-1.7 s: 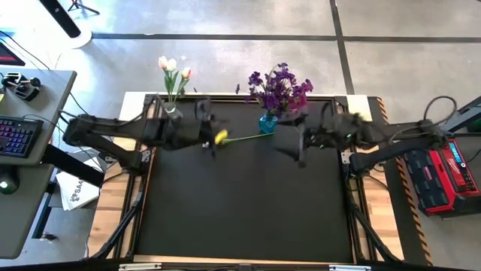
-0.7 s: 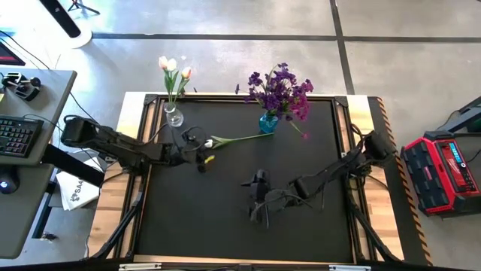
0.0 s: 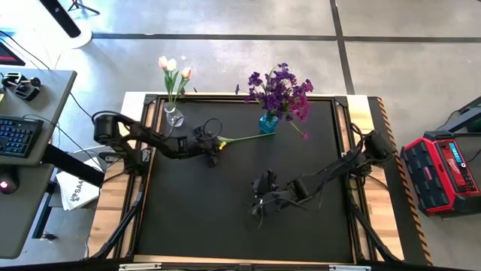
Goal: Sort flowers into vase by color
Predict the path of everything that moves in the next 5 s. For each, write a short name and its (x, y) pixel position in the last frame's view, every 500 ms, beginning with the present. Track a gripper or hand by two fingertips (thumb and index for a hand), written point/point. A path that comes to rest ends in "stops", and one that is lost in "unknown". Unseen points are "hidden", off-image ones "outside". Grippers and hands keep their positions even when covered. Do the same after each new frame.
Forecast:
white tulip with green stem: (236, 139) (233, 151) (230, 164) (229, 171) (232, 170) (237, 170) (242, 170) (237, 174) (235, 176) (230, 178) (208, 154)
left gripper: (217, 139)/(219, 145) (218, 151)/(218, 155) (216, 163)/(216, 165) (215, 169)/(215, 171) (208, 160)/(209, 171) (204, 160)/(205, 173) (212, 167)/(211, 177) (232, 168)/(230, 181) (239, 171)/(238, 180) (234, 175)/(235, 178) (208, 151)/(209, 154)
right gripper: (250, 183)/(244, 200) (248, 169)/(243, 186) (240, 162)/(236, 177) (229, 166)/(228, 174) (229, 168)/(229, 171) (235, 170)/(235, 172) (243, 173)/(243, 175) (239, 176)/(239, 178) (237, 176)/(238, 179) (241, 174)/(241, 180) (256, 160)/(252, 174)

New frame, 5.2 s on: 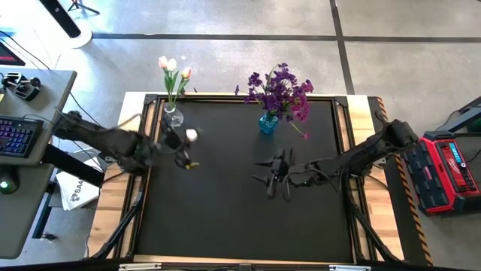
white tulip with green stem: (192, 137) (175, 109) (168, 97) (167, 92) (166, 91) (166, 90) (166, 89) (169, 91) (172, 92) stops
left gripper: (191, 133)/(192, 135) (175, 104)/(177, 106) (168, 92)/(170, 94) (168, 87)/(170, 90) (168, 87)/(169, 89) (167, 86)/(169, 88) (168, 85)/(169, 87) (171, 86)/(172, 88) (172, 84)/(175, 89) (166, 77)/(172, 88) (162, 80)/(169, 94)

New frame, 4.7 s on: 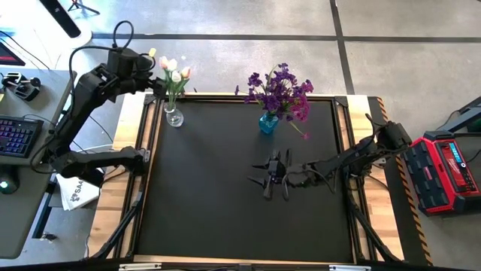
left gripper: (163, 75)/(171, 88) (161, 83)/(167, 97) (158, 92)/(163, 107) (166, 100)/(170, 116) (175, 109)/(179, 125) (185, 117)/(188, 134) (185, 119)/(188, 135) (186, 120)/(189, 135) (186, 122)/(189, 137) (187, 124)/(190, 138) (186, 127)/(189, 139)
right gripper: (251, 166)/(247, 178) (259, 169)/(257, 179) (267, 171)/(266, 180) (276, 171)/(276, 178) (286, 169)/(286, 174) (296, 168)/(296, 171) (296, 168)/(296, 171) (296, 168)/(296, 171) (298, 164)/(298, 167) (300, 160)/(300, 163) (302, 157)/(302, 160)

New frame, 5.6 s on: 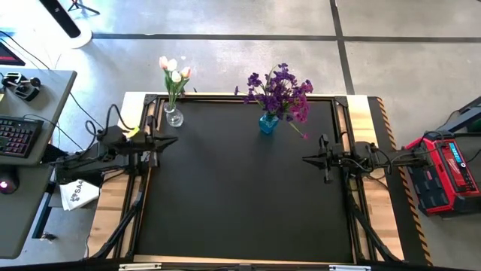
left gripper: (178, 137)/(178, 139) (184, 141)/(184, 143) (187, 145)/(187, 148) (187, 146)/(187, 148) (189, 144)/(189, 146) (190, 148)/(190, 149) stops

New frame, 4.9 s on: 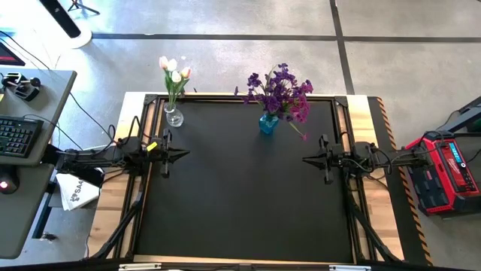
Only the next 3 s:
human hand: outside outside (1, 203)/(13, 195) (0, 185)/(12, 173) (0, 179)/(10, 166) stops

